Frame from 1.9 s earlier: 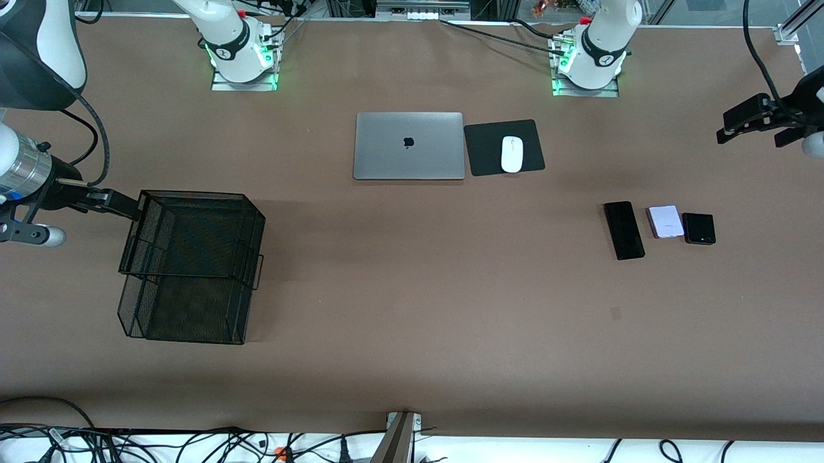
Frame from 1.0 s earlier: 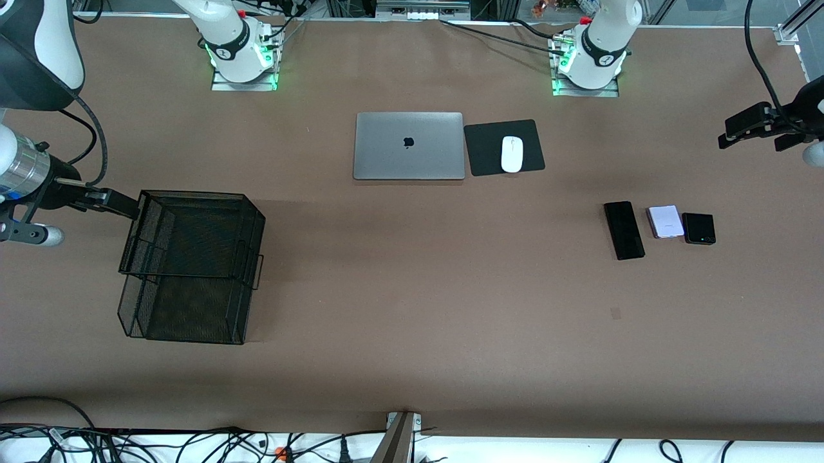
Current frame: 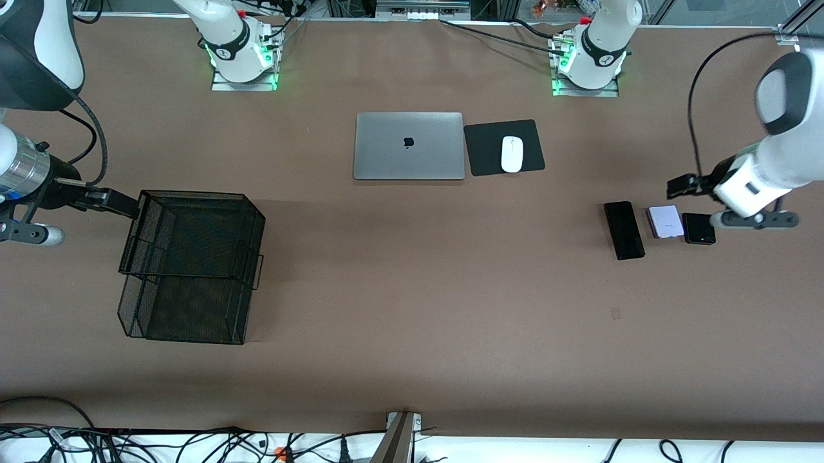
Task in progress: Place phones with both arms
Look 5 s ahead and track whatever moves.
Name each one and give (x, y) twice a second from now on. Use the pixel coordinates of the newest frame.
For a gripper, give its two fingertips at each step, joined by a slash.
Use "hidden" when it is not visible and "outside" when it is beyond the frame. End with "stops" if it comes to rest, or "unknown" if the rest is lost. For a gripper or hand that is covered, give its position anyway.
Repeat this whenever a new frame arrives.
long black smartphone: (624, 230) (624, 230) (624, 230) (624, 230) (621, 230) (621, 232) (621, 234) (576, 235) (516, 237) (440, 239) (417, 246)
robot's left gripper: (671, 194)/(713, 194) (641, 221)/(677, 222) (625, 234)/(657, 230) (612, 236)/(641, 231) (605, 238)/(633, 233) (603, 238)/(629, 234) (606, 238)/(631, 233) (595, 250)/(621, 242) (502, 242)/(529, 236) (424, 240)/(453, 240) (401, 247)/(428, 247)

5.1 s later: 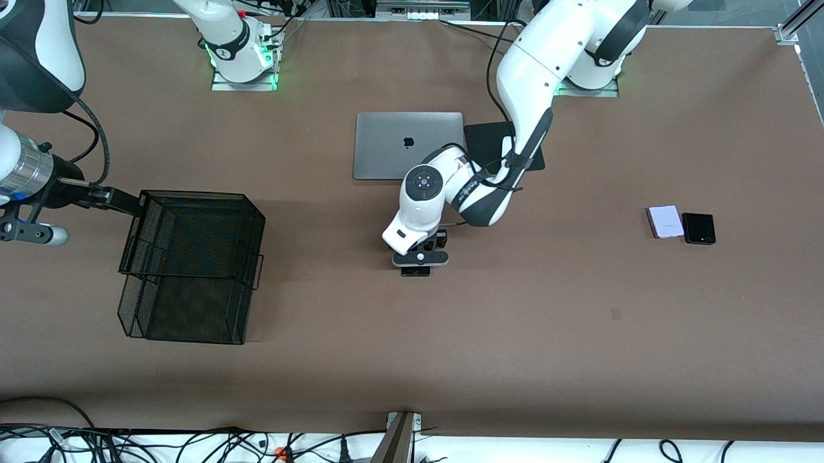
robot's left gripper: (400, 250)/(427, 249) (395, 251)/(428, 249) (440, 249)/(476, 246) (533, 237)/(572, 238) (625, 230)/(664, 233) (661, 223)/(698, 224) (671, 222)/(706, 219) (654, 227)/(685, 219) stops
robot's right gripper: (92, 205)/(137, 213) (92, 205)/(137, 213) (93, 205)/(139, 213) (204, 206)/(247, 212) (351, 230)/(390, 231) (389, 242)/(425, 239) (391, 252)/(425, 248) (393, 252)/(427, 247) (394, 254)/(427, 249) (395, 255)/(428, 250) (401, 253)/(427, 249)

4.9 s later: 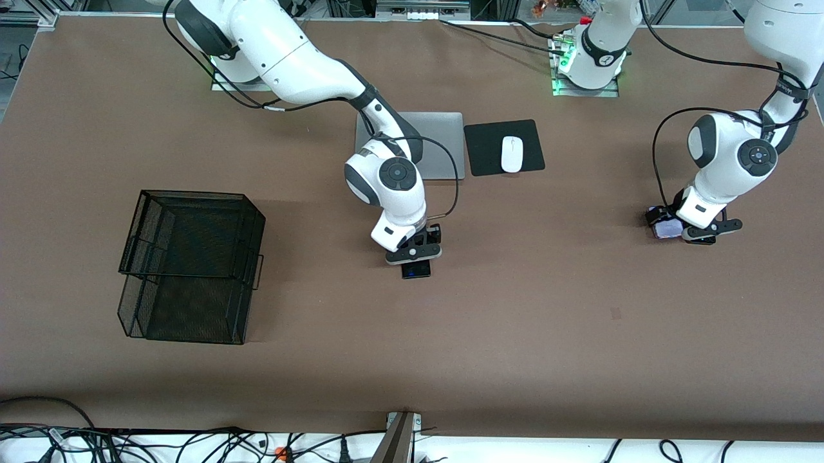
long black smartphone: (415, 248) (396, 251) (289, 256) (190, 249) (155, 239) (160, 239) stops
lavender folded phone: (666, 221) (667, 223) (666, 223) (665, 223) (664, 223) (660, 227) (583, 245) hidden hidden hidden hidden
robot's left gripper: (651, 224)/(682, 218) (653, 225)/(684, 219) (651, 226)/(682, 220) (644, 228)/(675, 222) (647, 228)/(674, 223) (645, 228)/(674, 225) (578, 247)/(608, 245) (471, 252)/(501, 249) (416, 239)/(444, 237) (406, 243)/(436, 239) (431, 248)/(465, 242)
robot's right gripper: (400, 253)/(428, 249) (390, 256)/(416, 253) (300, 262)/(334, 263) (142, 251)/(178, 249) (136, 235)/(169, 233) (146, 238)/(177, 237) (146, 239)/(177, 239) (135, 242)/(173, 241) (146, 243)/(187, 240) (178, 244)/(221, 242) (192, 243)/(234, 241)

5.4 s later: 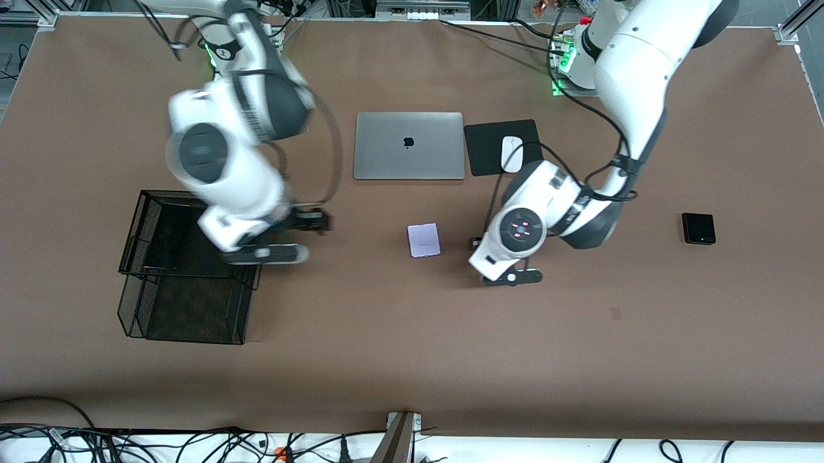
lavender folded phone: (424, 239) (424, 239) (424, 239) (424, 239) (424, 239) (426, 238) (427, 239) (332, 243) (226, 248) (185, 249) (198, 247)
small black folded phone: (698, 229) (698, 229) (698, 229) (698, 229) (698, 229) (698, 229) (698, 229) (700, 232) (703, 236) (677, 253) (562, 261)
robot's left gripper: (483, 244)/(519, 241) (580, 228)/(617, 233) (669, 226)/(707, 231) (691, 215)/(725, 220) (683, 214)/(717, 219) (683, 219)/(715, 223) (680, 225)/(712, 228) (687, 227)/(713, 229) (687, 232)/(713, 232) (664, 253)/(693, 251) (545, 259)/(573, 257)
robot's right gripper: (281, 232)/(323, 232) (389, 244)/(427, 241) (405, 247)/(439, 242) (407, 247)/(439, 238) (409, 248)/(441, 239) (412, 244)/(442, 234) (413, 244)/(441, 235) (373, 251)/(405, 246) (198, 240)/(241, 240) (168, 239)/(206, 242) (187, 237)/(220, 241)

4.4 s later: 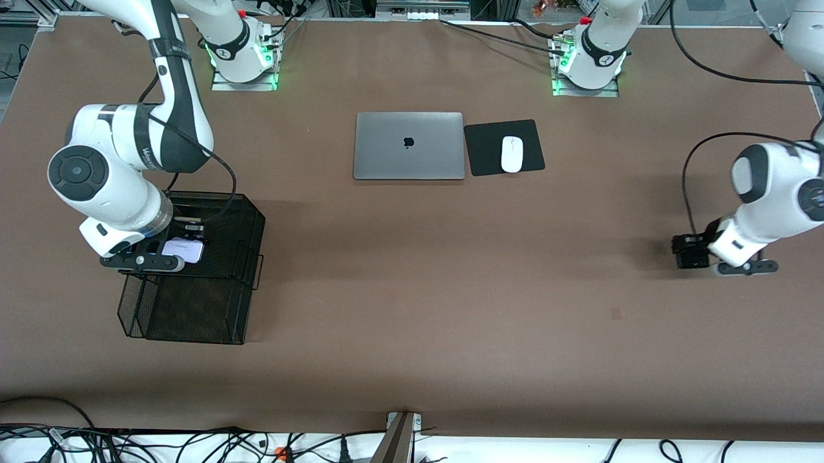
lavender folded phone: (183, 250) (196, 247) (198, 248) (200, 246) stops
small black folded phone: (691, 252) (576, 260) hidden hidden (420, 247) stops
robot's left gripper: (674, 250)/(703, 248) (560, 259)/(588, 257) (461, 250)/(489, 250) (411, 242)/(439, 245) (404, 243)/(435, 245) (416, 251)/(450, 249) (519, 268)/(558, 261) (643, 242)/(692, 237) (706, 204)/(760, 201) (696, 188)/(750, 187) (706, 162)/(761, 164)
robot's right gripper: (167, 239)/(205, 241) (186, 238)/(219, 242) (186, 239)/(219, 243) (183, 240)/(220, 245) (180, 242)/(218, 246) (179, 238)/(221, 240) (264, 239)/(305, 243) (384, 249)/(421, 249) (404, 250)/(438, 248) (404, 245)/(437, 242) (401, 245)/(433, 242)

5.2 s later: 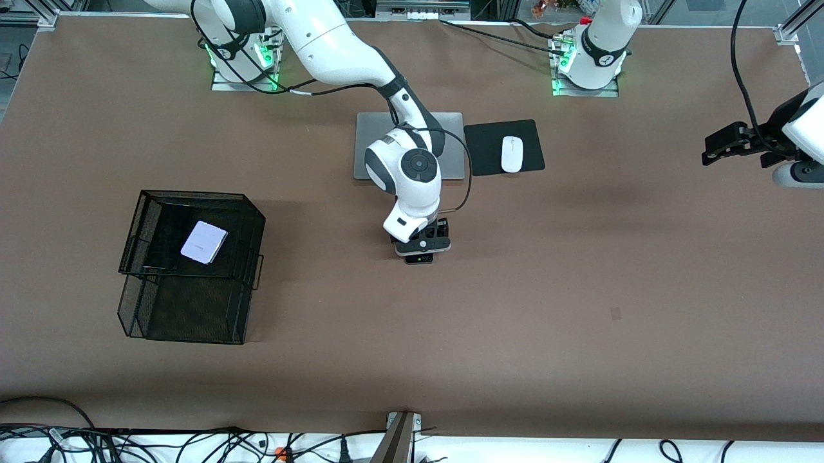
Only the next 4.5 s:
small black folded phone: (420, 248) (402, 257) (316, 288) (230, 319) (190, 333) (194, 329) stops
robot's right gripper: (403, 245)/(433, 242) (391, 252)/(419, 251) (267, 284)/(304, 280) (162, 319)/(200, 309) (174, 332)/(207, 318) (175, 332)/(207, 319) (180, 326)/(214, 313) (172, 328)/(210, 311) (143, 277)/(185, 267) (123, 220)/(167, 218)

